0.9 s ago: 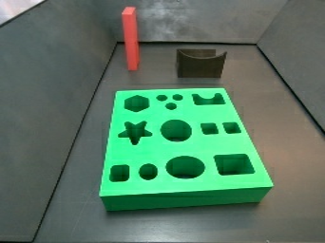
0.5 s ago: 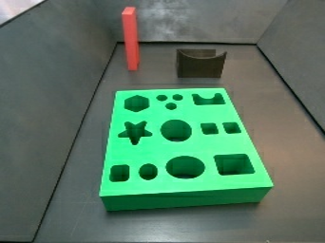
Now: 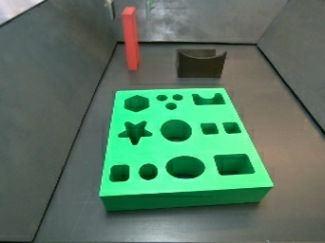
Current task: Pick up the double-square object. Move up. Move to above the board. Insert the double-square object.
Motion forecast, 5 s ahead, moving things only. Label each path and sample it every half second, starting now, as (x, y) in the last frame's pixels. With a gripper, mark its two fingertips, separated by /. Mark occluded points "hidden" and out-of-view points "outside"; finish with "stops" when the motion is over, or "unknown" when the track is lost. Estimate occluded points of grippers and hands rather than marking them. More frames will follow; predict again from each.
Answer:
red double-square peg: (131, 39) (131, 39) (132, 39) (132, 38) (131, 26) (139, 10) (143, 1) (142, 0) (147, 0) (152, 0) (171, 21)
gripper: (148, 20)/(117, 20) (138, 27)/(125, 27) (139, 27)/(125, 28) (139, 26)/(126, 27) (138, 10)/(124, 11) outside outside outside outside outside outside

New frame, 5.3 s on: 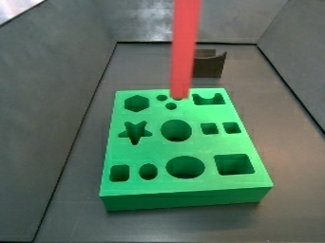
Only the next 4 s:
red double-square peg: (185, 37) (208, 46) (224, 47) (223, 47) (222, 47) (223, 47) (225, 50) (230, 65) (231, 79)
gripper: outside (237, 8)/(202, 7) (249, 20)/(217, 16) (247, 26)/(218, 21) (244, 29)/(218, 22) (239, 30)/(221, 22) (238, 31)/(226, 23) (247, 59)/(236, 49) (244, 69)/(233, 58)

